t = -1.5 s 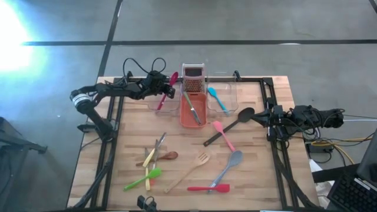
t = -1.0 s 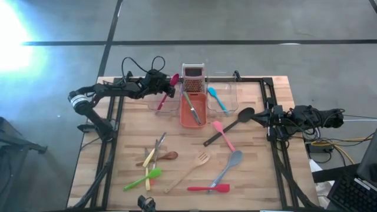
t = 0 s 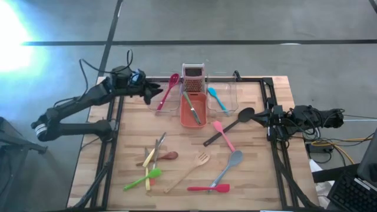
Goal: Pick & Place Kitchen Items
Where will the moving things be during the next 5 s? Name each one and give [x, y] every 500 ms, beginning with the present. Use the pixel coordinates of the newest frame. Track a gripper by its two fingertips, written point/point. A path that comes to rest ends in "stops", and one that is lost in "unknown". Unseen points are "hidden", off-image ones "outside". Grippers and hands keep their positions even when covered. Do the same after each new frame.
robot's left gripper: [159, 86]/[162, 90] [155, 120]/[156, 125] [160, 129]/[161, 136] [159, 141]/[160, 147] [156, 142]/[157, 148] [147, 150]/[148, 156] [145, 157]/[145, 164] [142, 165]/[143, 172] [144, 170]/[145, 176] [143, 177]/[145, 182] [141, 177]/[144, 183]

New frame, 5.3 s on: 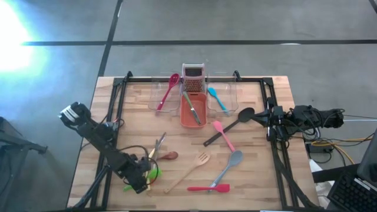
green spatula: [144, 180] [142, 177] [148, 170] [162, 150] [176, 131] [188, 121] [195, 113] [201, 103] [206, 97] stops
robot's left gripper: [141, 176]/[144, 182] [142, 176]/[143, 179] [142, 179]/[142, 180] [154, 163]/[154, 164] [180, 127]/[180, 129] [192, 119]/[192, 121] [197, 116]/[197, 118] [206, 98]/[207, 99] stops
robot's right gripper: [249, 117]/[249, 117] [249, 117]/[249, 117] [249, 117]/[249, 117] [249, 117]/[249, 117] [249, 117]/[249, 117] [249, 117]/[249, 117] [248, 117]/[248, 117] [229, 113]/[229, 113] [213, 111]/[217, 105] [207, 105]/[211, 100] [203, 102]/[206, 98]

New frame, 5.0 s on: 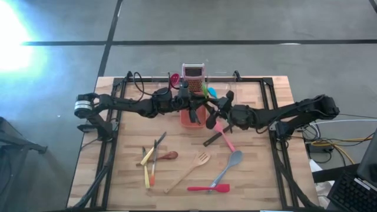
green spatula: [206, 97] [206, 97] [222, 83] [231, 80] [229, 87] [227, 90] [225, 94] [223, 96] stops
robot's left gripper: [208, 96]/[208, 98] [208, 97]/[209, 99] [205, 96]/[208, 106] [200, 95]/[203, 105] [190, 95]/[193, 105] [174, 91]/[178, 100] [171, 90]/[175, 99] stops
robot's right gripper: [203, 102]/[206, 98] [205, 100]/[205, 99] [226, 88]/[227, 88] [226, 87]/[227, 87] [224, 92]/[224, 92] [222, 97]/[222, 97] [225, 100]/[225, 100] [226, 103]/[226, 102] [223, 102]/[226, 100] [221, 98]/[224, 96] [225, 95]/[226, 94]

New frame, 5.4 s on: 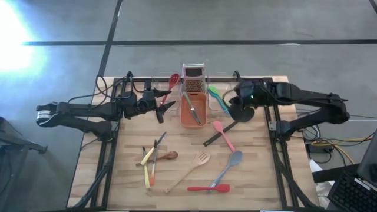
robot's left gripper: [171, 91]/[175, 100] [166, 102]/[169, 110] [148, 124]/[151, 131] [145, 143]/[149, 150] [153, 152]/[159, 158] [154, 151]/[161, 154] [155, 156]/[163, 158] [152, 156]/[160, 158] [153, 155]/[161, 156] [154, 153]/[160, 153] [154, 149]/[157, 150]
robot's right gripper: [229, 103]/[230, 102] [226, 125]/[227, 123] [228, 125]/[228, 124] [226, 122]/[227, 120] [226, 118]/[227, 117] [226, 119]/[226, 117] [228, 119]/[228, 118] [227, 116]/[228, 114] stops

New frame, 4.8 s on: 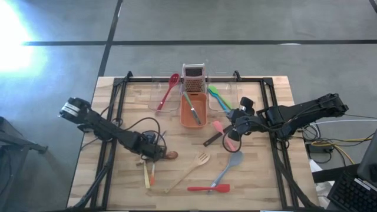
cream-handled knife: [153, 147] [153, 146] [153, 146] [153, 145] [153, 145] [153, 144] [153, 144] [153, 143] [152, 141] stops
robot's left gripper: [154, 150]/[158, 150] [154, 150]/[157, 151] [157, 151]/[160, 152] [160, 151]/[162, 151] [162, 149]/[162, 149] [157, 156]/[160, 158] [154, 162]/[160, 164] [154, 166]/[160, 169] [153, 161]/[159, 164] [152, 162]/[157, 164] [151, 159]/[154, 160]

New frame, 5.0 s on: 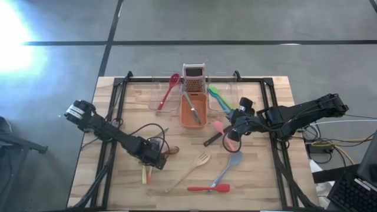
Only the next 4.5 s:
orange-handled knife: [153, 161] [155, 163] [160, 163] [168, 157] [179, 140] [187, 121] [189, 110] [190, 99] [192, 105] [193, 109]
robot's left gripper: [151, 159]/[154, 160] [153, 160]/[154, 160] [159, 158]/[160, 159] [171, 158]/[171, 159] [183, 138]/[184, 138] [182, 113]/[183, 115] [183, 94]/[183, 96] [180, 91]/[179, 92] [184, 96]/[183, 96] [185, 98]/[184, 99]
robot's right gripper: [226, 117]/[227, 115] [226, 117]/[226, 115] [226, 117]/[226, 115] [226, 117]/[226, 115] [226, 117]/[226, 115] [226, 117]/[226, 115] [227, 114]/[227, 112] [238, 104]/[238, 103] stops

